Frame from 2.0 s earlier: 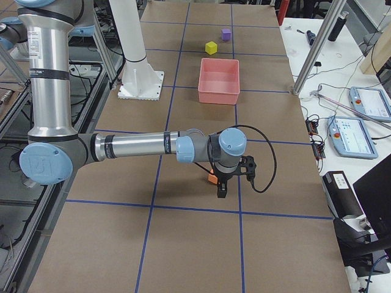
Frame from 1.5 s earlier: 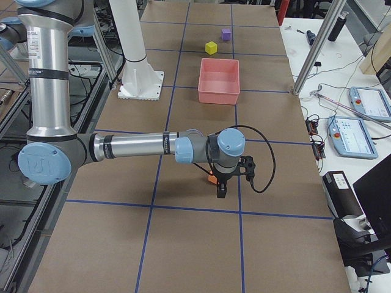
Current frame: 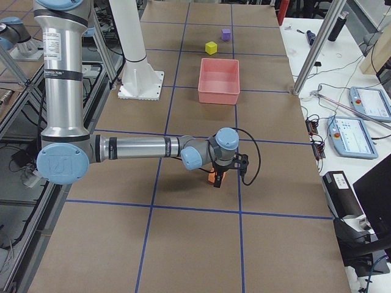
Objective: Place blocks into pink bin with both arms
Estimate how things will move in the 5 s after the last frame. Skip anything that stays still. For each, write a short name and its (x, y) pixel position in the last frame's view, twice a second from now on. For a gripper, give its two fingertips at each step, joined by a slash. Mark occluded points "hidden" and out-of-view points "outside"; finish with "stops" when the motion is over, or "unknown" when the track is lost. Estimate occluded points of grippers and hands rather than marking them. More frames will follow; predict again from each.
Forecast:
orange block: (215, 177) (216, 177) (216, 177) (217, 177) (217, 177) (216, 177) (218, 169) (225, 136) (232, 102) (223, 81) (216, 78)
robot's left gripper: outside/(223, 2) outside/(222, 2) outside/(222, 2) outside/(222, 2) outside/(221, 2) outside/(221, 2) outside/(221, 2) outside/(222, 3) (220, 12)/(222, 15) (214, 24)/(219, 29) (210, 32)/(215, 37)
robot's right gripper: (220, 167)/(217, 184) (220, 167)/(216, 184) (222, 165)/(218, 181) (221, 166)/(216, 181) (219, 167)/(214, 183) (219, 168)/(214, 182) (218, 167)/(215, 176) (232, 138)/(229, 147) (236, 97)/(232, 106) (224, 73)/(221, 81) (215, 72)/(212, 79)

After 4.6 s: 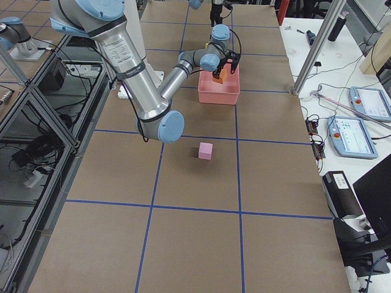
orange block: (220, 76) (215, 79) (211, 83) (211, 87) stops
yellow block: (211, 48) hidden hidden hidden hidden hidden hidden (216, 49) (216, 58) (213, 64) (212, 67)
robot's left gripper: (213, 27)/(217, 32) (209, 34)/(214, 39) (209, 39)/(215, 44) (211, 41)/(217, 47) (209, 43)/(215, 49) (209, 45)/(213, 48) (211, 42)/(215, 45) (215, 45)/(219, 48) (214, 56)/(218, 60) (212, 62)/(215, 66) (210, 64)/(214, 68)
robot's right gripper: (221, 71)/(217, 78) (213, 73)/(210, 80) (214, 75)/(209, 84) (215, 74)/(210, 85) (221, 72)/(215, 84) (228, 88)/(221, 101) (225, 117)/(220, 130) (221, 136)/(218, 150) (219, 141)/(215, 155) (214, 140)/(210, 153) (209, 140)/(206, 154)

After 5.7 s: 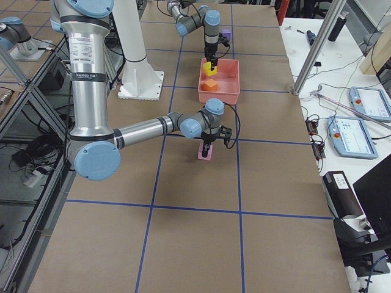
pink block: (205, 151) (207, 146) (221, 113) (222, 94) (222, 80) (221, 88) stops
robot's left gripper: (208, 65)/(212, 70) (210, 59)/(216, 66) (215, 39)/(218, 46) (225, 24)/(225, 30) (231, 18)/(231, 25) (233, 19)/(234, 26) (231, 27)/(233, 34) (227, 31)/(229, 36) stops
robot's right gripper: (207, 145)/(204, 157) (208, 142)/(206, 151) (224, 107)/(221, 115) (225, 80)/(222, 87) (223, 76)/(220, 82) (223, 80)/(220, 86) stops

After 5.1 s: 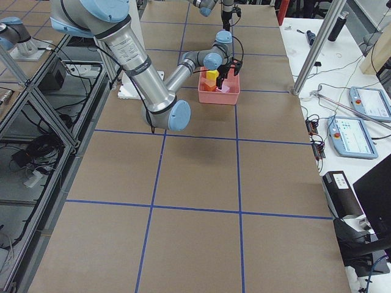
purple block: hidden hidden hidden (230, 41) hidden hidden hidden (224, 79) stops
robot's left gripper: (224, 29)/(226, 35) (223, 31)/(225, 38) (225, 36)/(226, 39) (229, 38)/(232, 41) (222, 53)/(226, 57) (223, 70)/(227, 74) (224, 69)/(230, 75) (223, 42)/(226, 48) (223, 13)/(222, 18) outside/(224, 5) outside/(223, 4)
robot's right gripper: (225, 79)/(220, 89) (227, 73)/(221, 84) (232, 78)/(225, 90) (230, 106)/(226, 119) (227, 116)/(225, 129) (227, 116)/(225, 130) (227, 116)/(225, 130) (230, 125)/(229, 140) (234, 146)/(234, 165) (231, 175)/(231, 196) (227, 178)/(226, 199)

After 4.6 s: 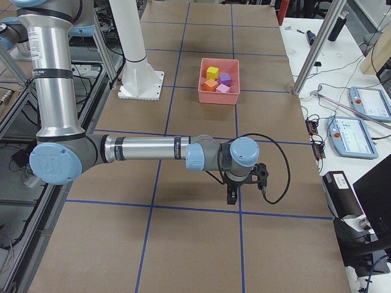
robot's right gripper: (230, 178)/(230, 199) (225, 178)/(225, 199) (223, 175)/(223, 196) stops

